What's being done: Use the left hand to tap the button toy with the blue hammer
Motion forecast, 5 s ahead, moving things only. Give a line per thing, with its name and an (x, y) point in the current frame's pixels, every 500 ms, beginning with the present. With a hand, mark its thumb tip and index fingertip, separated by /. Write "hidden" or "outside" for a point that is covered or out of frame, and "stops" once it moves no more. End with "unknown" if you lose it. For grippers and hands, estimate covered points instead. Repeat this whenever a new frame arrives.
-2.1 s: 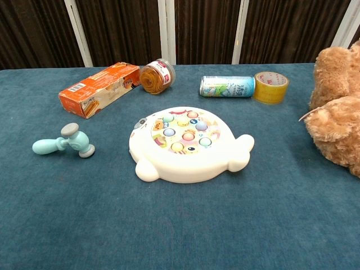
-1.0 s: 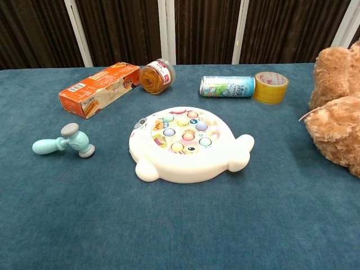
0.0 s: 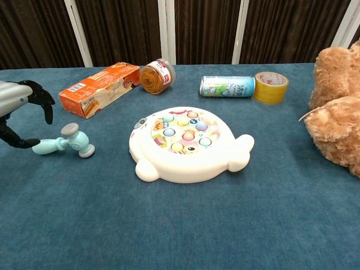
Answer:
light blue toy hammer: (66, 142) (66, 142) (66, 143) (66, 143) (65, 131) (72, 115) (102, 94) (134, 87) (154, 93) (152, 100) (159, 94)
left five-fingered robot hand: (39, 141)/(49, 123) (59, 148)/(65, 132) (66, 148)/(70, 132) (68, 148)/(71, 134) (68, 136)/(70, 122) (75, 121)/(76, 107) (103, 100)/(105, 86) (134, 92)/(137, 79) (155, 98)/(157, 85) (153, 104)/(155, 92) (160, 99)/(163, 87)

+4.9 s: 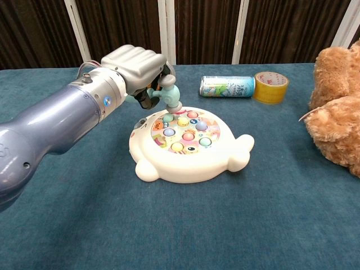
light blue toy hammer: (157, 94) (163, 99) (160, 100) (147, 89) (87, 94) (52, 126) (51, 143) (52, 150) (51, 150) (55, 145) (56, 145)
left five-fingered robot hand: (158, 98)/(161, 86) (165, 103)/(167, 92) (161, 104)/(163, 92) (149, 94)/(150, 82) (90, 100)/(90, 85) (55, 132)/(55, 117) (53, 148)/(55, 134) (53, 157)/(57, 143) (51, 156)/(56, 143) (54, 150)/(58, 134) (47, 148)/(60, 120)

